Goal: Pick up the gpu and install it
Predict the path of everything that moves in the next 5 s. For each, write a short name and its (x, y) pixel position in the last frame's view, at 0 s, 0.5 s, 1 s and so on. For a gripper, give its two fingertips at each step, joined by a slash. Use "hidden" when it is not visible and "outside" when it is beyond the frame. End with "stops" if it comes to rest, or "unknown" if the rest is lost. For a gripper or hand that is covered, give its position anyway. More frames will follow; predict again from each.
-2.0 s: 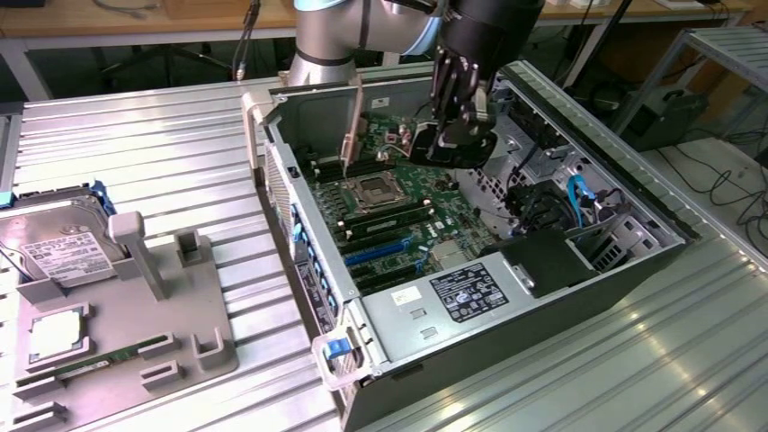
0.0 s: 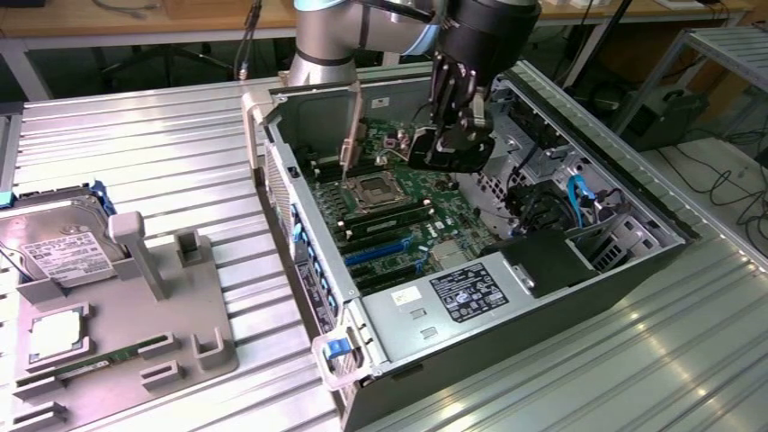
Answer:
graphics card with metal bracket: (421, 145) (420, 149) (420, 151) (420, 152) (420, 153) (419, 153) (418, 155) (417, 158) (417, 161) (417, 165) (416, 168)
gripper: (433, 150)/(436, 161) (432, 155)/(435, 166) (431, 157)/(435, 167) (431, 157)/(435, 168) (430, 157)/(435, 168) (429, 158)/(435, 168) (427, 158)/(434, 169) (426, 162)/(434, 172) (425, 164)/(434, 174) stops

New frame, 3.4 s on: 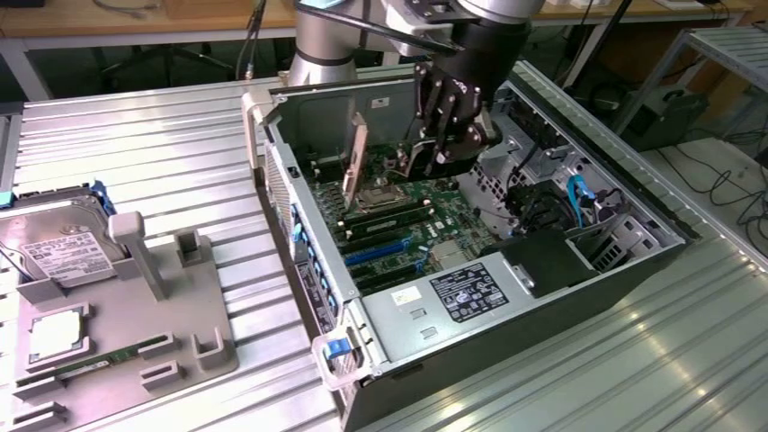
graphics card with metal bracket: (418, 157) (417, 161) (417, 164) (416, 167) (415, 172) (412, 178) (411, 182) (412, 182) (408, 186) (403, 189) (398, 193)
gripper: (426, 161)/(434, 171) (425, 164)/(434, 174) (425, 164)/(434, 174) (425, 166)/(434, 176) (423, 172)/(432, 181) (420, 177)/(429, 187) (420, 182)/(428, 192) (421, 183)/(429, 192) (420, 187)/(427, 197) (414, 192)/(421, 202) (411, 195)/(418, 205)

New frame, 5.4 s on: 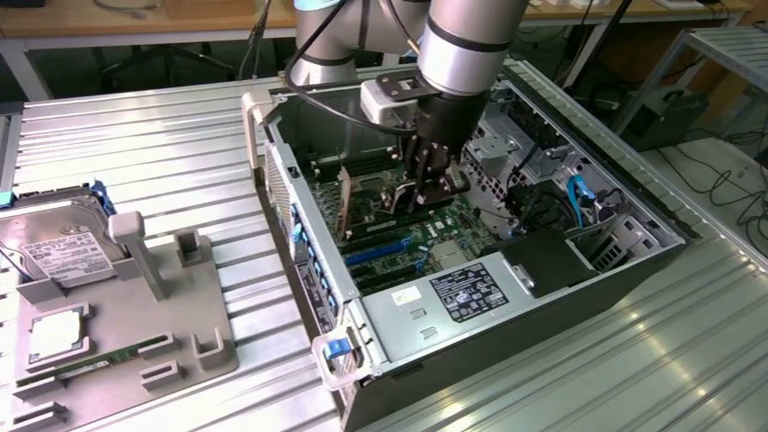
graphics card with metal bracket: (397, 196) (395, 197) (393, 198) (392, 199) (390, 200) (387, 203) (384, 206) (382, 212) (381, 214) (378, 220) (375, 226)
gripper: (411, 198)/(417, 208) (409, 199)/(415, 209) (407, 199)/(414, 210) (407, 200)/(413, 210) (404, 201)/(410, 211) (404, 202)/(410, 212) (400, 207)/(406, 217) (398, 212)/(404, 222) (397, 215)/(403, 225) (397, 220)/(403, 231) (392, 226)/(398, 236)

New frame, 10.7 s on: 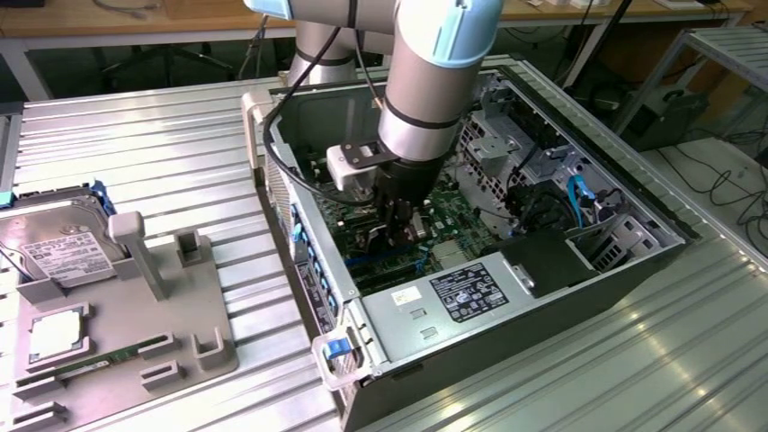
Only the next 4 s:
gripper: (384, 236)/(389, 246) (383, 238)/(388, 248) (381, 241)/(386, 251) (380, 242)/(385, 252) (379, 242)/(384, 252) (380, 236)/(387, 249) (383, 222)/(391, 236) (386, 211)/(394, 225) (388, 210)/(394, 220)

